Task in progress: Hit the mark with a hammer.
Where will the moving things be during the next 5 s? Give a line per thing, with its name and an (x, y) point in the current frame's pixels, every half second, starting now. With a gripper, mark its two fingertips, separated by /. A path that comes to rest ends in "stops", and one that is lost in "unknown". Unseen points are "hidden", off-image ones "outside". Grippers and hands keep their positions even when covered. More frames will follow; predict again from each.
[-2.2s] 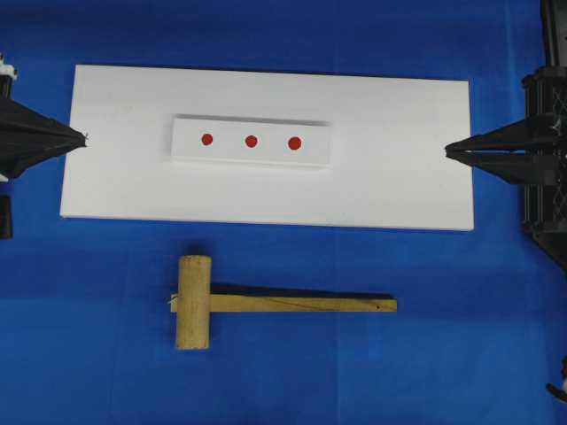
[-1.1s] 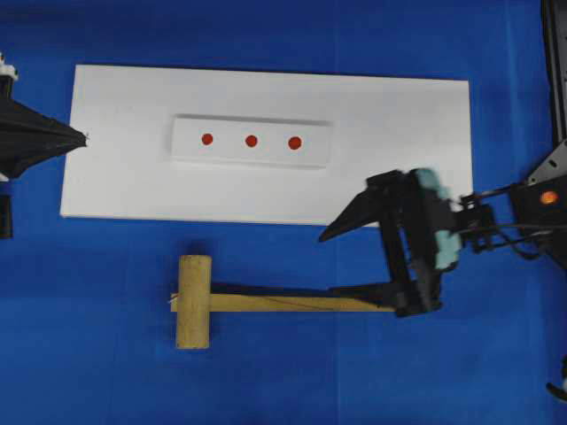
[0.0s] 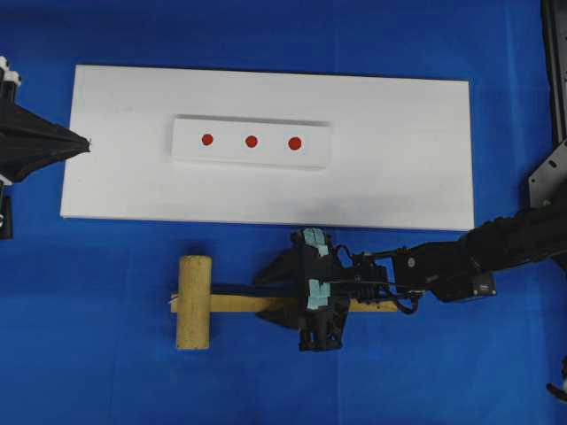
wooden mallet: (283, 303) (284, 302) (285, 255) (285, 208) (285, 161) (282, 148) (288, 129) (291, 122) stops
robot's left gripper: (85, 138)/(84, 142) (83, 137)/(83, 142) (81, 136)/(81, 141) (82, 137)/(81, 142) (82, 137)/(82, 142) (82, 137)/(81, 142) (82, 137)/(81, 142) (82, 136)/(81, 143) (92, 96)/(82, 170) (162, 85)/(160, 157) (226, 92)/(230, 158)
robot's right gripper: (258, 316)/(259, 292) (257, 310)/(258, 301) (257, 289)/(257, 279) (253, 242)/(253, 232) (261, 168)/(262, 158) (252, 151)/(252, 139) (263, 122)/(263, 112) stops

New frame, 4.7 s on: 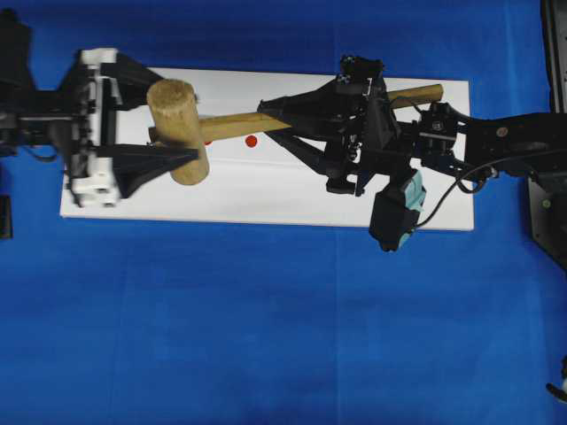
wooden mallet: (291, 124) (291, 123) (289, 125) (287, 127) (284, 128) (284, 138) (284, 141) (284, 142) (284, 141) (286, 129) (288, 117)
robot's left gripper: (199, 88)/(200, 157) (226, 100)/(230, 146) (226, 110)/(229, 141) (226, 110)/(229, 142) (227, 115)/(228, 149) (226, 123)/(228, 158) (227, 126)/(228, 161) (227, 123)/(227, 166) (210, 109)/(211, 180) (130, 105)/(128, 178) (100, 108)/(95, 180)
robot's right gripper: (265, 123)/(266, 113) (266, 122)/(266, 112) (264, 126)/(264, 115) (266, 153)/(263, 82) (290, 145)/(299, 66) (300, 166)/(305, 93) (298, 145)/(299, 124) (298, 145)/(298, 139) (301, 147)/(301, 141) (321, 149)/(321, 142) (317, 147)/(318, 141)

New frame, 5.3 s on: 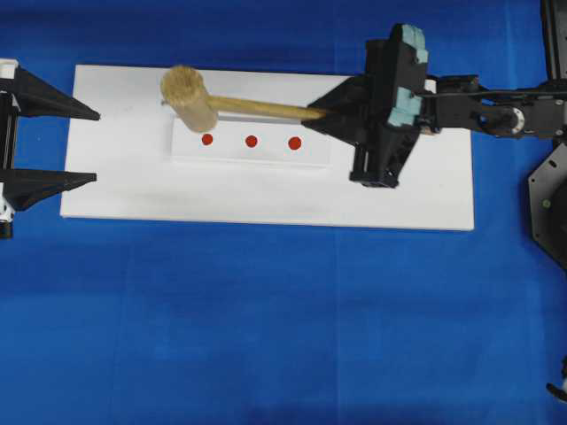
wooden mallet: (290, 110) (291, 106) (295, 134) (312, 110) (330, 126) (341, 140) (371, 121) (380, 131) (380, 150) (387, 124) (344, 135)
robot's right gripper: (305, 119)/(306, 113) (298, 113)/(300, 107) (303, 146)/(305, 141) (321, 121)/(322, 115) (353, 120)/(354, 115) (348, 156)/(350, 151) (372, 131)/(374, 126) (395, 132)/(397, 126) (387, 164)/(388, 159) (392, 138)/(393, 132) (365, 143)/(366, 138)

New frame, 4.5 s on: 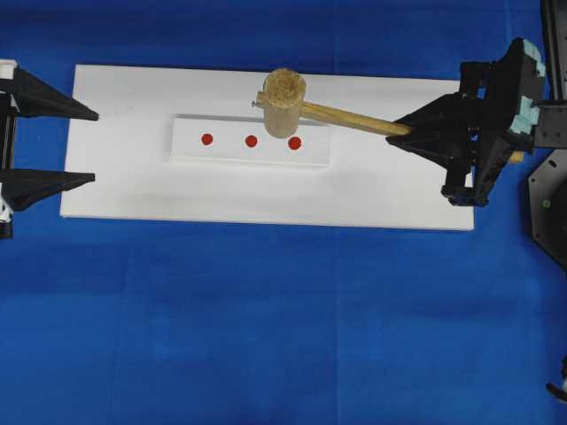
wooden mallet: (387, 124) (344, 135) (300, 146) (283, 151) (283, 151) (283, 151) (283, 151) (280, 157) (283, 154) (284, 158) (282, 163)
robot's left gripper: (99, 109)/(94, 181) (99, 107)/(95, 178) (99, 106)/(95, 177) (112, 108)/(110, 178) (178, 114)/(180, 181) (211, 112)/(215, 175) (212, 124)/(213, 161) (211, 127)/(213, 162) (210, 131)/(214, 160) (207, 149)/(214, 156) (202, 154)/(208, 159)
robot's right gripper: (392, 138)/(393, 132) (364, 144)/(365, 138) (297, 159)/(298, 153) (292, 159)/(293, 153) (292, 159)/(293, 153) (292, 158)/(293, 152) (292, 159)/(293, 153) (287, 174)/(295, 127) (288, 186)/(294, 117) (288, 188)/(291, 118) (286, 188)/(289, 119)

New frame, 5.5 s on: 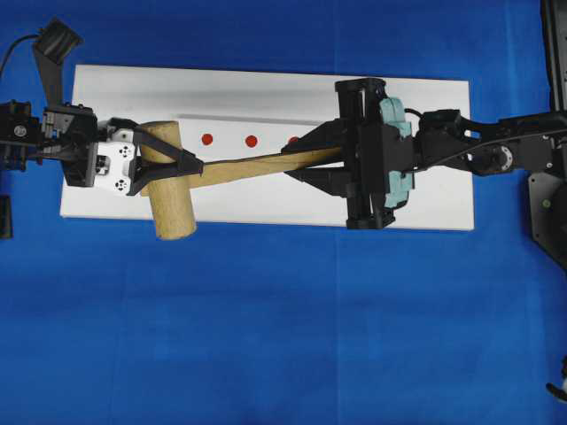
wooden mallet: (280, 167) (280, 166) (287, 167) (301, 165) (311, 172) (306, 226) (291, 287) (288, 291) (286, 296) (283, 299) (282, 299)
robot's left gripper: (200, 157)/(207, 163) (199, 155)/(207, 164) (196, 147)/(209, 167) (160, 156)/(175, 178) (148, 156)/(160, 184) (153, 110)/(160, 167) (152, 95)/(160, 157) stops
robot's right gripper: (287, 163)/(287, 152) (288, 165)/(288, 154) (289, 167)/(289, 157) (315, 166)/(316, 156) (322, 167)/(323, 157) (316, 233)/(317, 224) (298, 291)/(299, 281) (286, 304)/(287, 295) (282, 305)/(284, 296) (289, 303)/(291, 294) (285, 319)/(293, 266)

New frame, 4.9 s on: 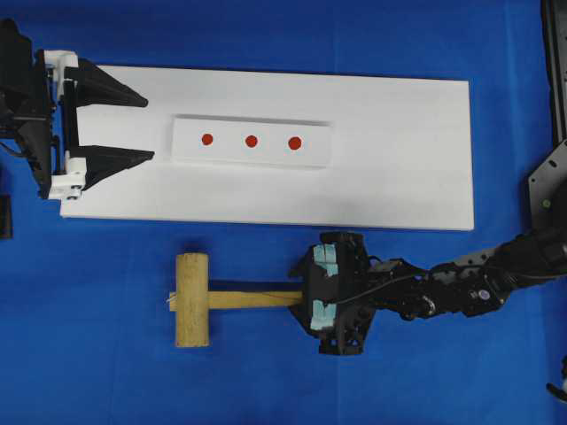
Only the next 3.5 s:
robot's left gripper: (150, 97)/(158, 158) (149, 104)/(156, 165) (147, 106)/(152, 169) (98, 92)/(101, 163) (71, 100)/(72, 171) (68, 113)/(69, 181) stops
robot's right gripper: (287, 316)/(293, 276) (290, 316)/(293, 261) (312, 234)/(317, 176) (398, 172)/(403, 112) (445, 183)/(450, 129) (461, 185)/(465, 134) stops

